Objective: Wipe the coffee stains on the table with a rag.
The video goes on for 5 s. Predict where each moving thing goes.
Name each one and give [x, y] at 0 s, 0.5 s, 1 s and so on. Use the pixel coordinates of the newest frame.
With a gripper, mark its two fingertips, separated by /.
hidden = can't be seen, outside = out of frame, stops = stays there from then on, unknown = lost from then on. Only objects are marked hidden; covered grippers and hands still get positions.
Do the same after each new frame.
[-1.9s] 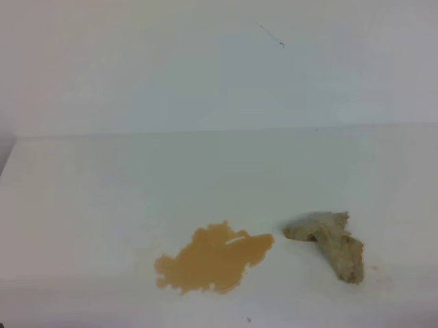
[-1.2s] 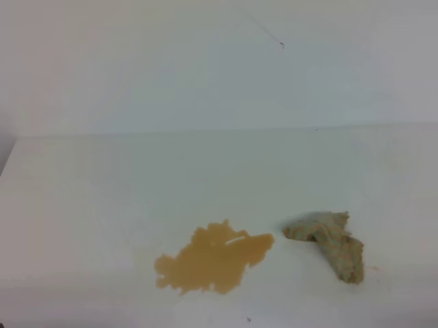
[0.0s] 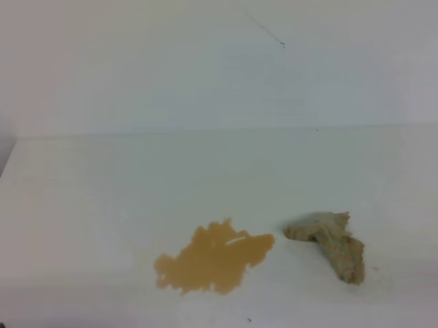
patterned rag: [331, 243] [331, 243] [331, 243] [331, 243] [331, 243] [331, 243] [332, 250] [278, 257] [227, 264] [212, 263] [187, 274]
robot's right gripper: outside outside outside [410, 169]/[419, 166] [332, 197]/[359, 186] [314, 221]/[345, 207] [317, 235]/[329, 231] [277, 239]/[279, 238] [225, 264]/[228, 263] [194, 224]/[196, 223] [147, 229]/[149, 228]

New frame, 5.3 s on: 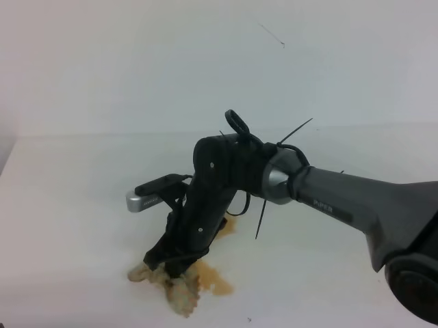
patterned rag: [171, 281] [211, 250] [210, 238] [167, 257] [179, 256] [242, 218] [201, 246] [160, 275] [149, 291] [184, 287] [219, 284]
robot's right gripper: [167, 263]/[170, 261] [221, 232]/[224, 230] [220, 203]/[222, 201] [148, 239]/[150, 237] [180, 235]/[183, 234] [250, 203]/[252, 201] [235, 218]/[237, 217] [161, 257]/[164, 255] [118, 253]/[121, 251] [163, 288]/[165, 287] [225, 289]/[228, 287]

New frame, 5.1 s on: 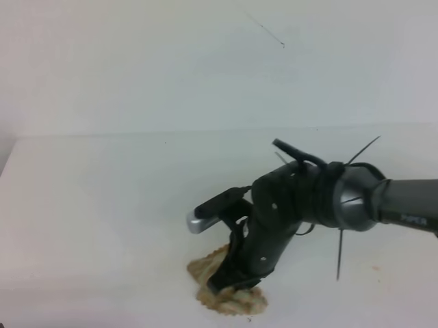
patterned rag: [226, 284] [251, 258] [390, 183] [393, 242] [390, 268] stops
robot's right gripper: [237, 284]/[239, 282] [254, 222]/[256, 220] [371, 136]/[374, 134] [409, 214]/[415, 213] [384, 216]/[425, 209] [418, 160]/outside outside outside outside outside outside

